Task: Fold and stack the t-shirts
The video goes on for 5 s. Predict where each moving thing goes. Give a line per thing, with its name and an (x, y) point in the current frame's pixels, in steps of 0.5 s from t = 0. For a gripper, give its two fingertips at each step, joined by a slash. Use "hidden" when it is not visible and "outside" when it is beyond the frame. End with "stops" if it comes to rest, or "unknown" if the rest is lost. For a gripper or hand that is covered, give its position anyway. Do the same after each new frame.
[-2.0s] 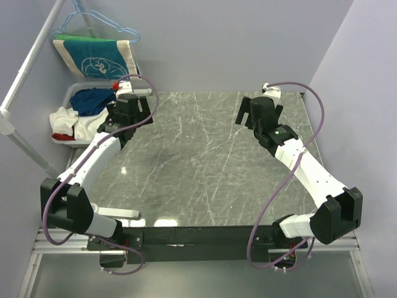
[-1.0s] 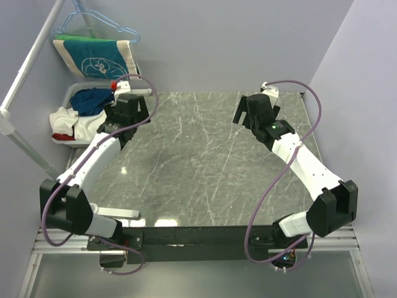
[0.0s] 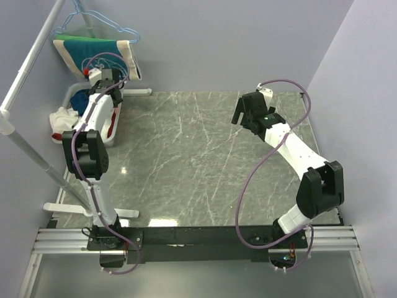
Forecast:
white floral t-shirt: (81, 124) (81, 124) (84, 123) (88, 121) (97, 118) (140, 115) (214, 129) (215, 139) (193, 132) (184, 129) (175, 128)
robot's left gripper: (101, 111)/(111, 104) (101, 114)/(105, 111) (104, 111)/(104, 111) (117, 100)/(117, 100) (105, 78)/(105, 78) (144, 46)/(144, 46) (213, 65)/(213, 65) (206, 93)/(206, 93) (176, 81)/(176, 81) (170, 70)/(170, 70) (157, 61)/(157, 61)
robot's right gripper: (239, 119)/(258, 124) (237, 117)/(256, 123) (236, 117)/(254, 124) (234, 117)/(252, 124) (236, 116)/(254, 123) (237, 116)/(255, 124) (256, 116)/(272, 128) (268, 115)/(284, 129) (238, 132)/(250, 137) (204, 143)/(215, 144) (188, 157)/(198, 155)

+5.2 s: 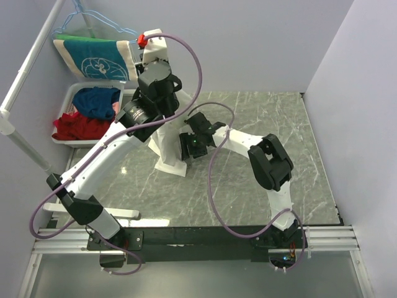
white floral t-shirt: (172, 129) (159, 133) (156, 135) (160, 136) (192, 122) (202, 102) (207, 108) (214, 95) (215, 111) (217, 130) (217, 135)
robot's left gripper: (150, 62)/(150, 62) (136, 72)/(136, 72) (129, 84)/(129, 84) (129, 87)/(129, 87) (141, 77)/(141, 77) (143, 66)/(143, 66) (136, 83)/(136, 83) (150, 70)/(150, 70) (156, 116)/(156, 116) (156, 150)/(160, 149) (152, 136)/(161, 134)
robot's right gripper: (182, 159)/(193, 157) (168, 164)/(178, 161) (165, 170)/(169, 169) (181, 168)/(181, 168) (238, 120)/(238, 120) (258, 84)/(258, 84) (273, 90)/(273, 90) (270, 78)/(270, 78) (261, 124)/(261, 124) (243, 147)/(252, 152) (232, 136)/(240, 140)

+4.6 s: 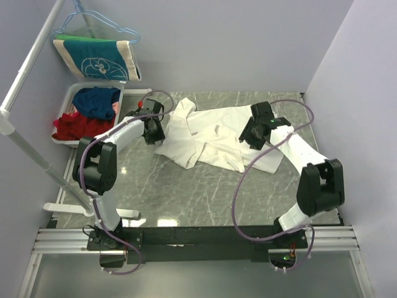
white floral t-shirt: (217, 135) (217, 135) (217, 135) (213, 136) (209, 136) (192, 134) (190, 132) stops
robot's left gripper: (155, 143)/(162, 141) (159, 134)/(169, 132) (178, 142)/(188, 140) (180, 143)/(189, 142) (171, 147)/(177, 145) (149, 135)/(155, 133) (145, 133)/(154, 130) (178, 148)/(188, 146) (189, 166)/(199, 165) (197, 167)/(207, 168) (198, 169)/(207, 170)
robot's right gripper: (241, 141)/(250, 146) (230, 138)/(239, 142) (232, 143)/(236, 145) (235, 145)/(235, 145) (235, 147)/(238, 148) (233, 150)/(235, 152) stops

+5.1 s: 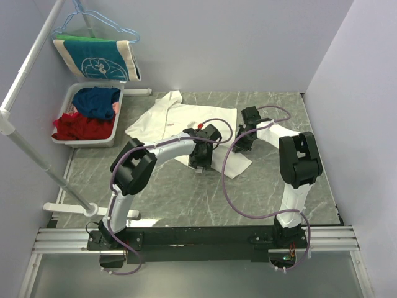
robot's left gripper: (197, 168)/(206, 169) (197, 169)/(199, 169) (190, 164)/(190, 164) (154, 121)/(154, 121) (126, 123)/(126, 123) (131, 122)/(131, 122) (135, 122)/(135, 122) (138, 125)/(138, 125) (136, 127)/(136, 127) (133, 127)/(133, 127) (129, 125)/(129, 125)
robot's right gripper: (234, 150)/(236, 151) (234, 150)/(236, 151) (237, 151)/(237, 151) (239, 140)/(242, 141) (238, 149)/(242, 151) (242, 156)/(248, 159) (244, 156)/(251, 159) (245, 161)/(251, 164) (244, 158)/(251, 161) (246, 159)/(246, 159) (249, 155)/(249, 155)

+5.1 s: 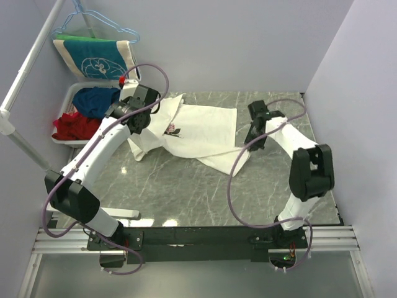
white floral t-shirt: (188, 132) (183, 121) (201, 115) (189, 136) (208, 130) (193, 65) (189, 95) (196, 136) (197, 117) (195, 68) (208, 129)
robot's left gripper: (129, 122)/(129, 122) (120, 83)/(120, 83) (76, 47)/(76, 47) (74, 11)/(74, 11) (146, 40)/(146, 40) (115, 2)/(115, 2) (60, 10)/(60, 10) (107, 4)/(107, 4) (141, 27)/(141, 27) (130, 11)/(130, 11) (150, 163)/(150, 163)
robot's right gripper: (250, 150)/(250, 150) (282, 86)/(282, 86) (304, 87)/(304, 87) (301, 84)/(301, 84) (289, 64)/(289, 64) (311, 57)/(311, 57) (335, 74)/(335, 74) (309, 63)/(309, 63) (294, 57)/(294, 57) (305, 74)/(305, 74) (267, 169)/(267, 169)

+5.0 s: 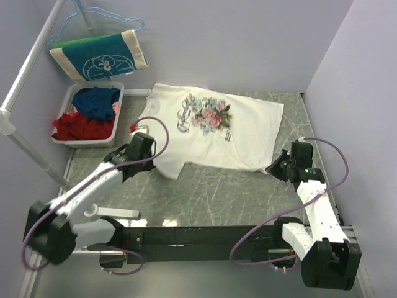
white floral t-shirt: (208, 130) (207, 141) (205, 143) (205, 140) (204, 143) stops
robot's left gripper: (150, 163)/(150, 163) (144, 170)/(144, 170) (134, 174)/(134, 174) (128, 171)/(128, 171) (121, 175)/(121, 175) (128, 169)/(128, 169) (140, 144)/(140, 144) (143, 126)/(143, 126) (154, 123)/(154, 123) (158, 125)/(158, 125) (159, 119)/(163, 118)
robot's right gripper: (267, 169)/(267, 169) (272, 182)/(272, 182) (266, 194)/(266, 194) (274, 191)/(274, 191) (278, 194)/(278, 194) (276, 195)/(276, 195) (277, 185)/(277, 185) (276, 175)/(276, 175) (273, 174)/(273, 174) (272, 166)/(277, 174) (275, 152)/(284, 162)

